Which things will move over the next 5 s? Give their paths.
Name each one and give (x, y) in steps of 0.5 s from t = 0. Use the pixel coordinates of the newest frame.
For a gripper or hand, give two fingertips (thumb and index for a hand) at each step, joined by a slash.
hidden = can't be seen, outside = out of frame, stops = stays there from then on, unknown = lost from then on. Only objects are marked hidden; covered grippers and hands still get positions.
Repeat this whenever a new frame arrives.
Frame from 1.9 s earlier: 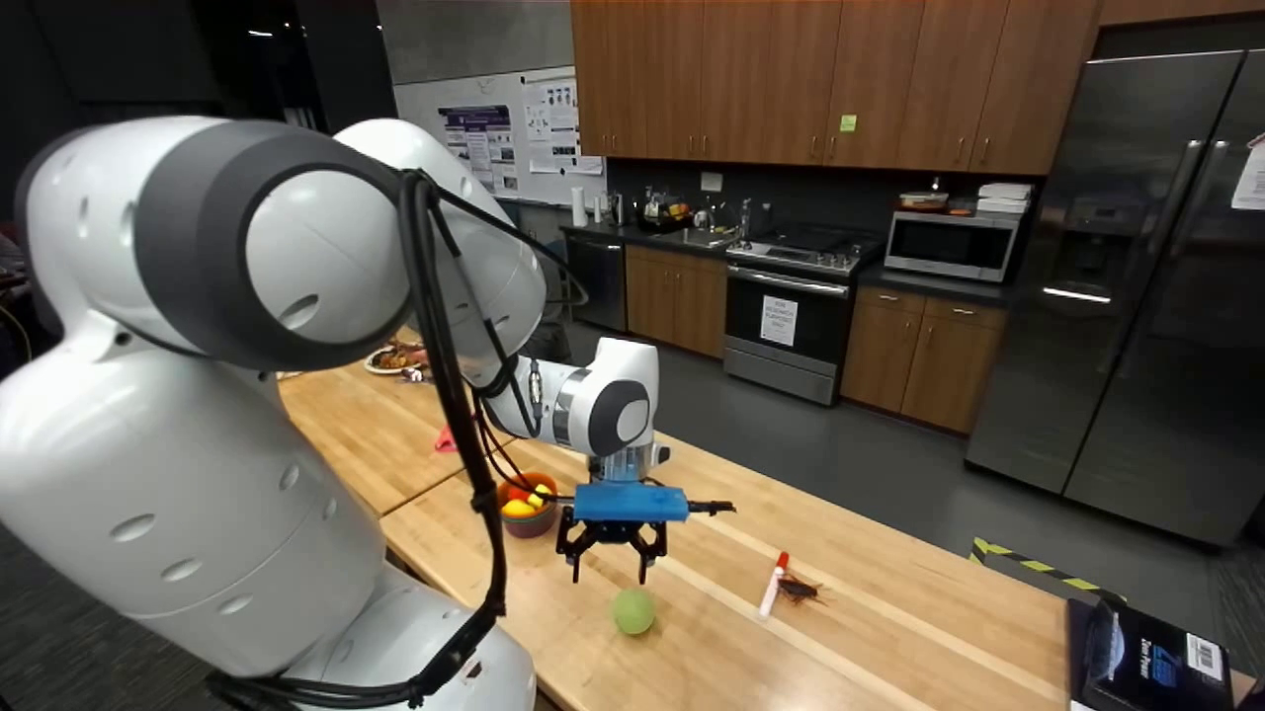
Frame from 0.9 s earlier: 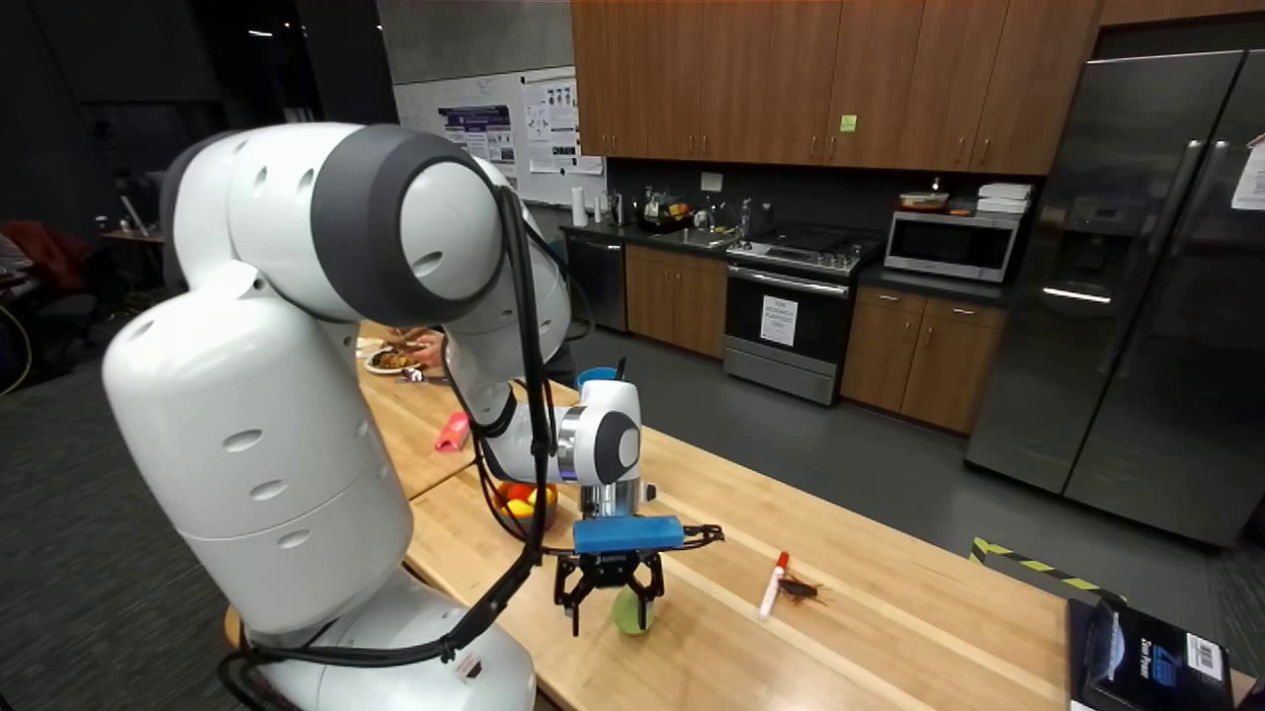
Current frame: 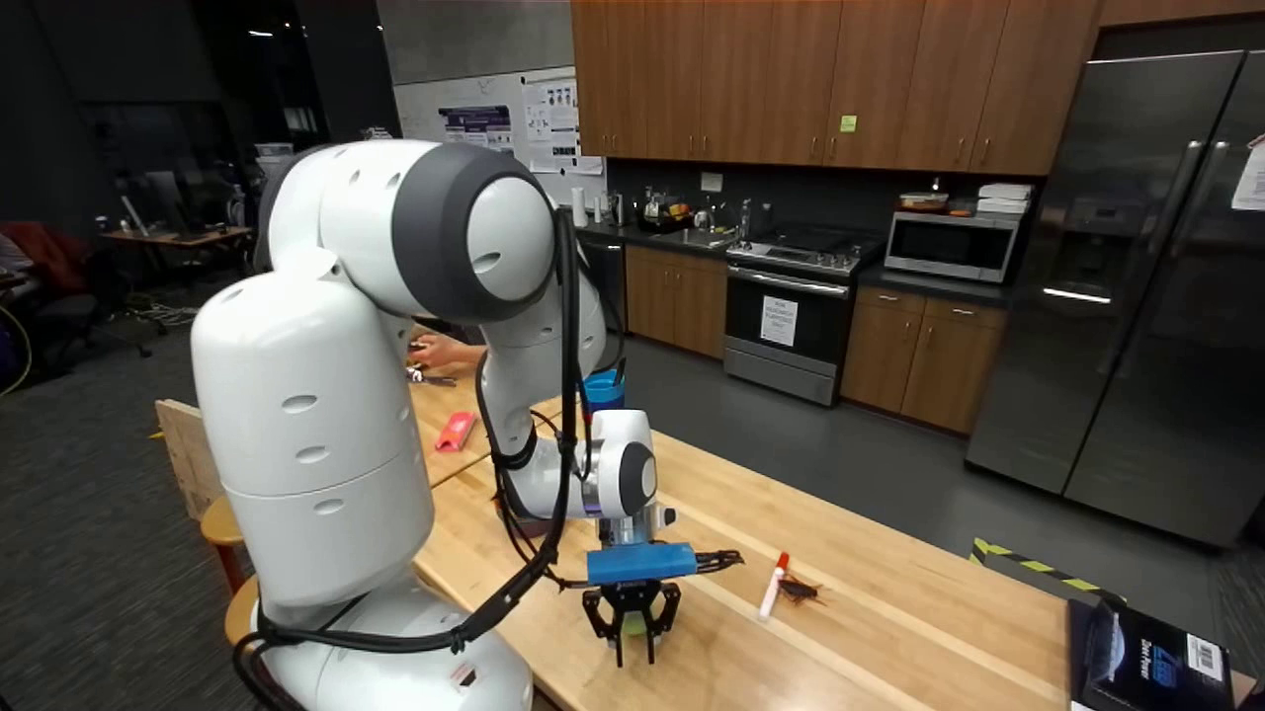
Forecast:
gripper: (651, 659)/(621, 663) (668, 620)/(667, 620) (663, 609)/(663, 609) (659, 643)/(658, 643) (634, 636)/(633, 636) (601, 624)/(601, 624) (599, 628)/(598, 628) (604, 645)/(603, 645) (629, 644)/(629, 644) (649, 632)/(649, 632) (653, 631)/(653, 631)

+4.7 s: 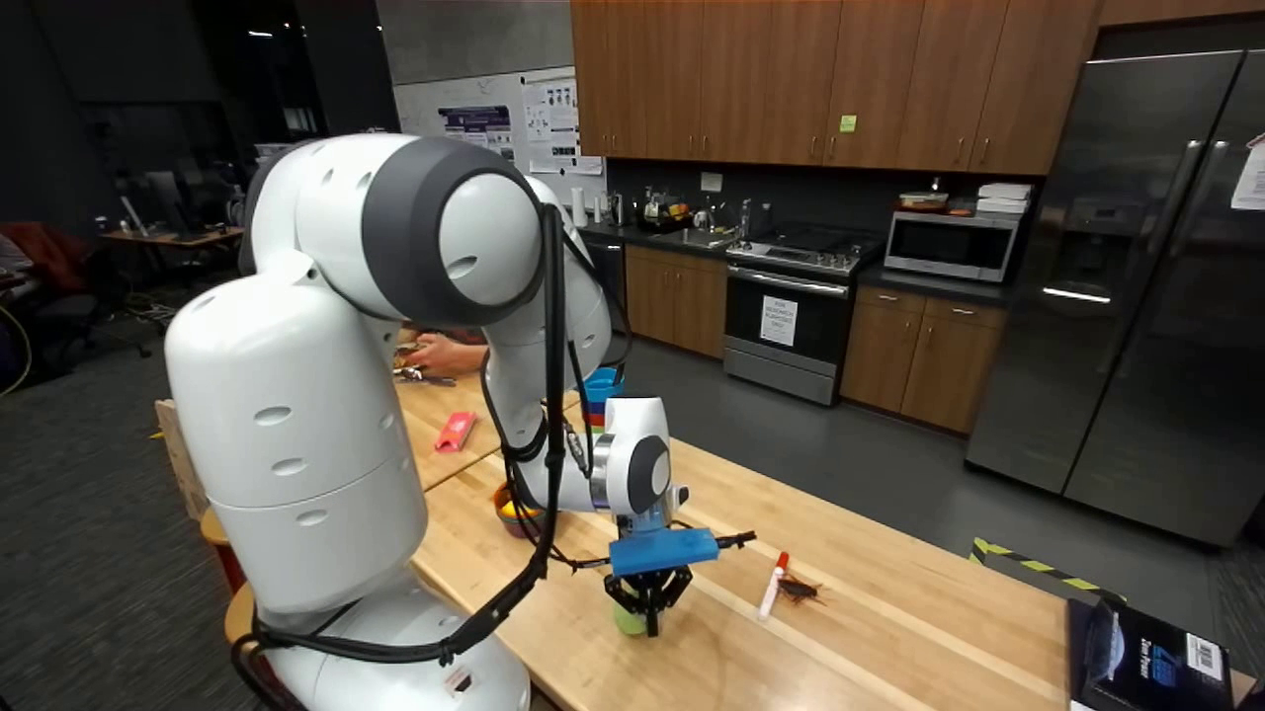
green tennis ball: (632, 612) (628, 609) (622, 602) (614, 592) (603, 585) (591, 577) (569, 568) (552, 560) (541, 554) (536, 555) (529, 554)
gripper: (653, 632)/(653, 632) (648, 629)/(647, 629) (629, 621)/(629, 621) (622, 613)/(621, 613) (618, 602)/(618, 602) (609, 579)/(609, 580) (545, 555)/(545, 555) (485, 526)/(485, 526) (475, 541)/(475, 541) (481, 552)/(481, 552) (490, 558)/(489, 558)

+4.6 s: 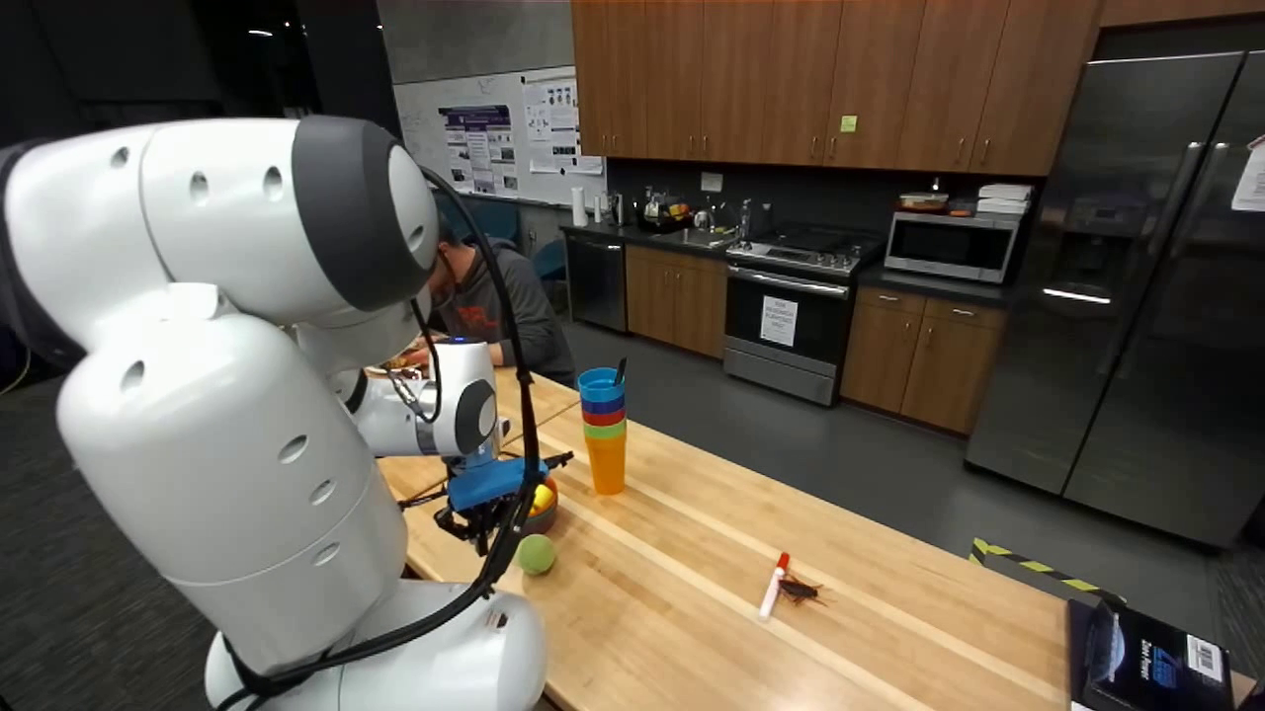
green tennis ball: (536, 555) (527, 554) (519, 553) (510, 550) (538, 540) (578, 526) (587, 519) (580, 515) stops
gripper: (483, 552)/(482, 553) (492, 559)/(491, 559) (500, 559)/(500, 560) (486, 554)/(485, 555) (523, 550)/(523, 550) (542, 546)/(541, 546) (568, 528)/(567, 529) (602, 506)/(601, 506) (604, 500)/(590, 502) (601, 499)/(566, 507) (592, 491)/(548, 509)

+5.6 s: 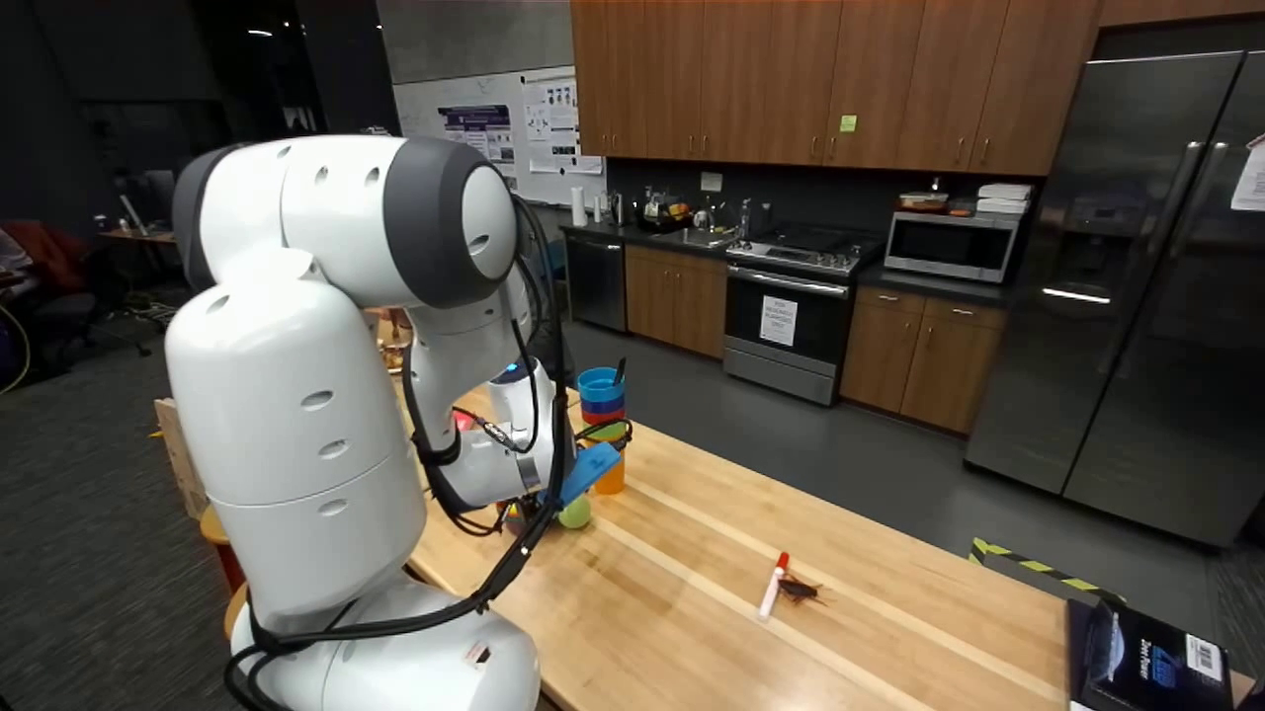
gripper: (583, 490)/(546, 521) (611, 466)/(575, 498) (592, 471)/(553, 500) (578, 483)/(539, 511) (581, 508)/(544, 536) (584, 508)/(549, 539) (585, 500)/(551, 530) (588, 474)/(553, 502) (573, 468)/(538, 497) (571, 470)/(537, 500) (574, 481)/(542, 510)

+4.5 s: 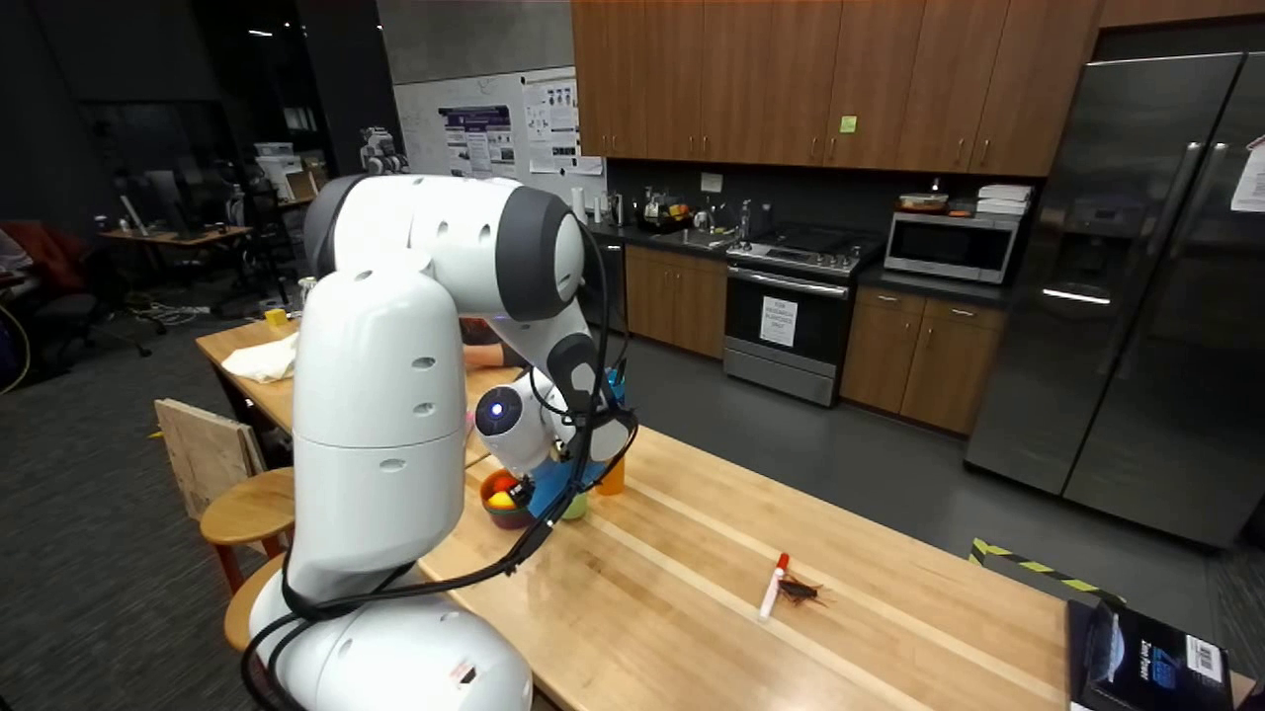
green tennis ball: (569, 504) hidden hidden hidden hidden hidden (636, 534) (662, 563) (688, 572) (720, 527) (751, 462)
gripper: (571, 469)/(537, 499) (574, 480)/(542, 509) (581, 477)/(549, 507) (581, 479)/(554, 503) (579, 481)/(557, 500) (590, 488)/(566, 505) (648, 513)/(621, 530) (678, 543)/(647, 556) (706, 559)/(672, 568) (738, 510)/(703, 518) (770, 449)/(732, 456)

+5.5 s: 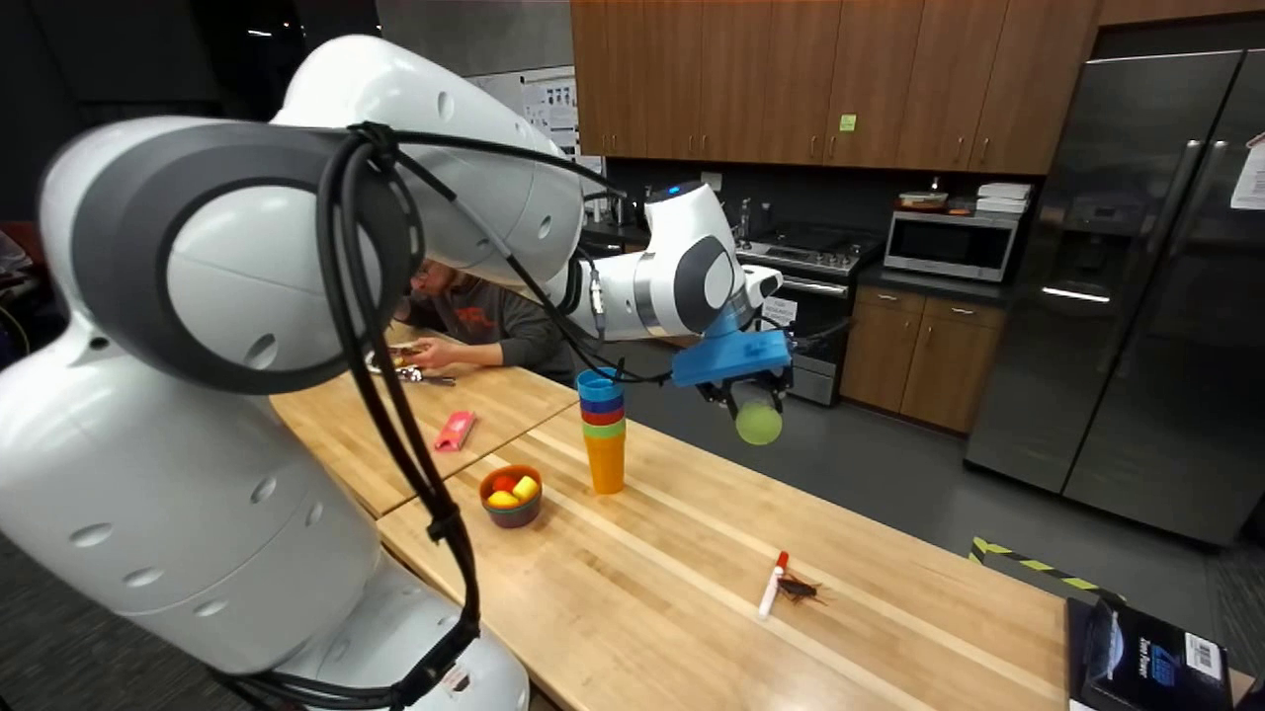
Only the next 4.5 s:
green tennis ball: (757, 423) (753, 375) (754, 359) (749, 345) (733, 337) (727, 333) (726, 330) (712, 522) (665, 498) (609, 542)
human hand on the left: outside (383, 288)/(377, 296) (383, 295)/(377, 303) (387, 308)/(382, 318) (385, 310)/(381, 319) (381, 308)/(375, 317) (385, 313)/(379, 322) (387, 318)/(381, 328) (378, 316)/(370, 323) (385, 330)/(375, 335)
gripper: (778, 411)/(739, 417) (772, 360)/(732, 370) (774, 347)/(735, 357) (769, 330)/(730, 342) (750, 322)/(710, 335) (746, 317)/(706, 330) (745, 315)/(705, 328) (749, 310)/(695, 328) (748, 333)/(690, 351) (721, 422)/(667, 433)

